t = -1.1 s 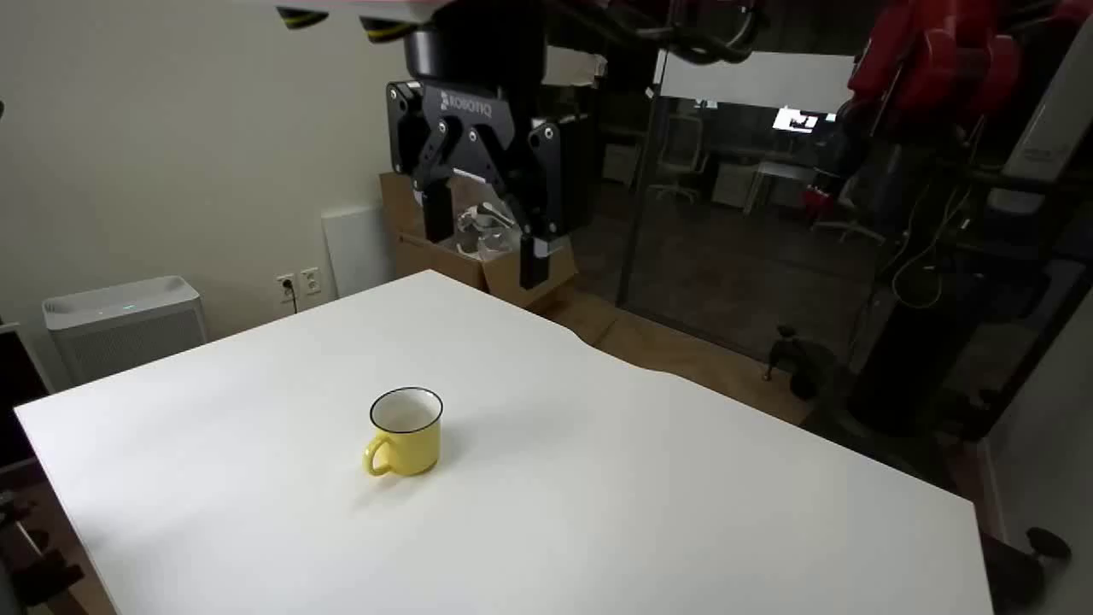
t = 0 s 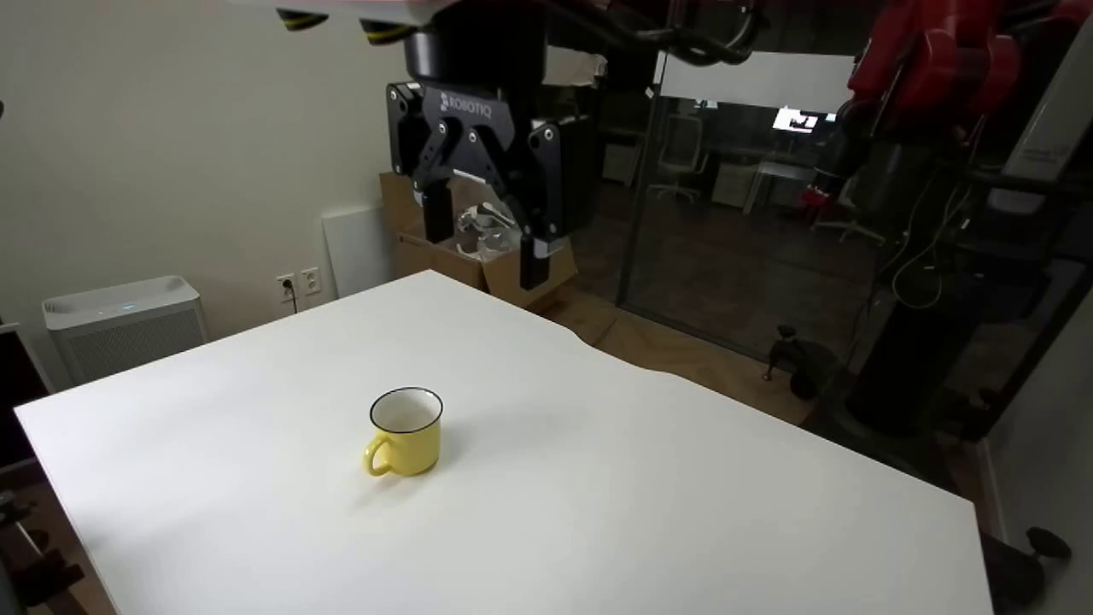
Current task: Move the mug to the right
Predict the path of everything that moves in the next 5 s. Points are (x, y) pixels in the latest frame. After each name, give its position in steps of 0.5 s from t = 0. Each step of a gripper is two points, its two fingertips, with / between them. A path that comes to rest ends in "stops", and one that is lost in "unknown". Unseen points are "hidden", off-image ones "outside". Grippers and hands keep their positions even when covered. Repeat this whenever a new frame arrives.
gripper: (534, 282)/(448, 240) (583, 279)/(501, 247) (532, 372)/(464, 336) (521, 413)/(454, 394) (506, 412)/(438, 395) (461, 421)/(395, 408) (460, 429)/(395, 416) (466, 409)/(414, 386) (472, 420)/(427, 391) (460, 447)/(418, 413) (446, 464)/(417, 437)

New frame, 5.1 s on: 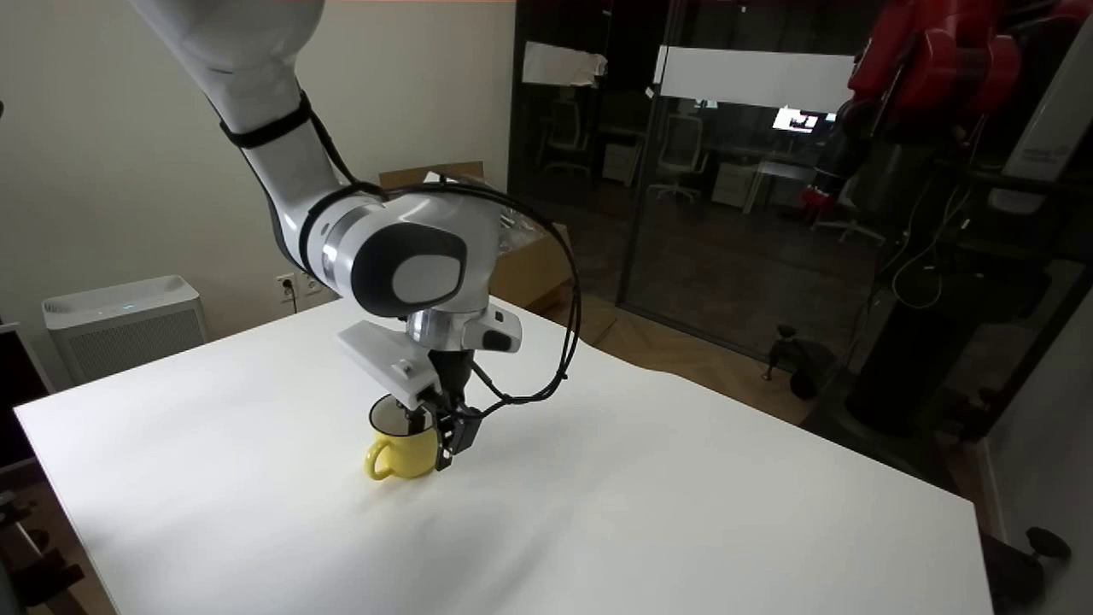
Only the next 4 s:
yellow mug: (403, 436) (403, 439) (400, 439) (421, 434) (487, 440) (541, 460) (553, 461) stops
gripper: (444, 463)/(417, 438) (426, 450)/(420, 445) (425, 448)/(421, 444) (435, 443)/(431, 438) (506, 449)/(503, 444) (549, 491)/(549, 484) (547, 480)/(549, 474) (543, 472)/(560, 448) (536, 451)/(567, 407)

